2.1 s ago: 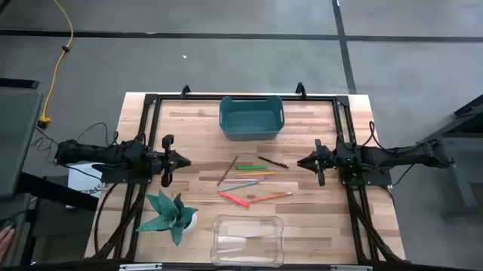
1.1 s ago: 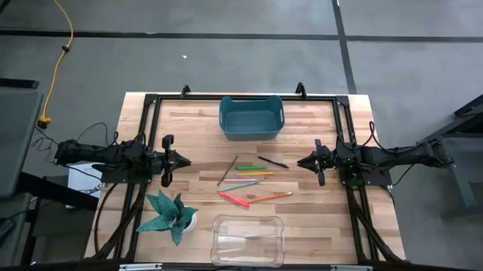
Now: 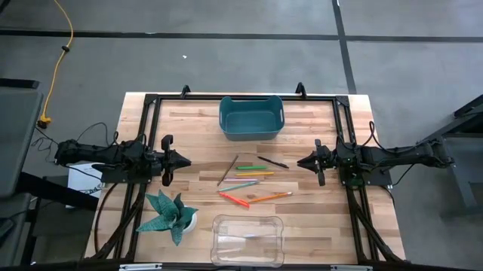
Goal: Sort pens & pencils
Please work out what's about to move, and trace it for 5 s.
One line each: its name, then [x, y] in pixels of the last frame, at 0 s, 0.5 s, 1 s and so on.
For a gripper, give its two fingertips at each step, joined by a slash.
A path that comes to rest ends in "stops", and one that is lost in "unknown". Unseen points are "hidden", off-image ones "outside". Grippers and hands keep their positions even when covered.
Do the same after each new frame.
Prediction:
robot's left gripper: [191, 164]/[191, 165] [189, 152]/[189, 153] [174, 132]/[173, 132] [173, 134]/[173, 135] [200, 148]/[200, 149] [214, 161]/[214, 162] [210, 159]/[210, 160] [202, 159]/[202, 160] stops
robot's right gripper: [297, 164]/[297, 163] [296, 162]/[296, 161] [299, 140]/[299, 140] [305, 127]/[305, 127] [282, 143]/[282, 142] [276, 157]/[276, 155] [276, 164]/[277, 163] [277, 169]/[277, 168] [275, 164]/[276, 160] [280, 165]/[281, 161] [283, 167]/[284, 163]

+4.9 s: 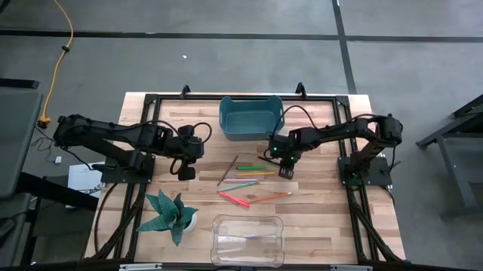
black pen: [273, 162] [273, 162] [273, 162] [273, 162] [273, 161] [267, 159] [259, 147] [256, 129] [256, 119] [254, 121] [249, 127]
robot's right gripper: [283, 167]/[283, 163] [283, 168]/[284, 165] [284, 166]/[285, 163] [285, 165]/[286, 162] [285, 164]/[285, 164] [280, 164]/[281, 163] [262, 155]/[262, 154] [260, 135]/[260, 134] [268, 121]/[268, 121] [267, 124]/[267, 123] [265, 119]/[266, 116]

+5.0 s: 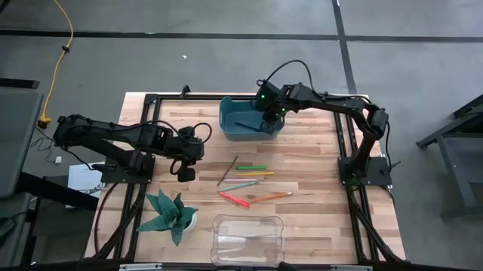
green marker: [251, 167] [251, 167] [251, 167] [251, 167] [251, 167] [251, 167] [251, 167] [251, 167] [251, 167] [251, 165] [247, 149]
robot's right gripper: [264, 119]/[266, 116] [253, 134]/[254, 131] [260, 164]/[260, 160] [257, 168]/[257, 165] [259, 167]/[258, 164] [257, 168]/[257, 165] [256, 170]/[256, 166] [256, 170]/[256, 166] [256, 168]/[256, 164] [256, 166]/[256, 165] [241, 161]/[241, 160]

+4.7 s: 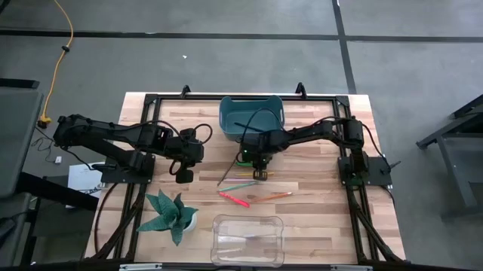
black pen: [249, 127] hidden hidden [251, 119] stops
green marker: [251, 164] [245, 139] [240, 117] [245, 109] [255, 106] [256, 113] [257, 122] hidden hidden [257, 122] hidden
robot's right gripper: [255, 167]/[255, 166] [235, 149]/[235, 148] [247, 119]/[247, 118] [251, 111]/[252, 111] [260, 110]/[261, 109] [260, 111]/[262, 108] [256, 119]/[257, 116] [248, 144]/[248, 140] [243, 159]/[243, 155] [244, 173]/[244, 169] [240, 165]/[240, 162]

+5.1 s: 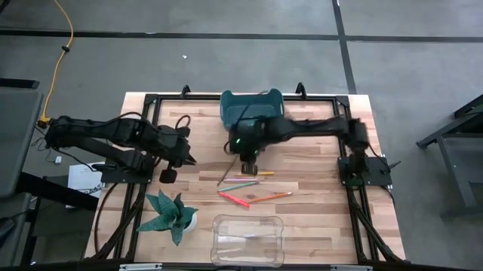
robot's left gripper: [196, 163]/[196, 164] [218, 169]/[218, 170] [227, 174]/[227, 175] [237, 172]/[237, 176] [234, 175]/[233, 178] [234, 176]/[233, 179] [232, 179]/[232, 181] stops
robot's right gripper: [240, 159]/[240, 156] [264, 126]/[265, 124] [291, 124]/[292, 121] [296, 132]/[297, 129] [305, 134]/[306, 132] [308, 132]/[309, 129] stops

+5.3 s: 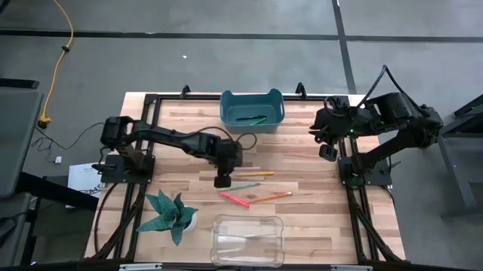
pale pink pen: [242, 169] [243, 125] [243, 103] [247, 106] [248, 105] hidden hidden hidden hidden hidden hidden
robot's left gripper: [233, 168]/[233, 169] [236, 123]/[236, 124] [233, 105]/[233, 106] [238, 107]/[238, 108] [238, 106]/[238, 109] [236, 111]/[237, 115] [234, 143]/[233, 145] [233, 174]/[232, 178] [230, 188]/[229, 192] [235, 194]/[234, 197] [232, 196]/[231, 200]

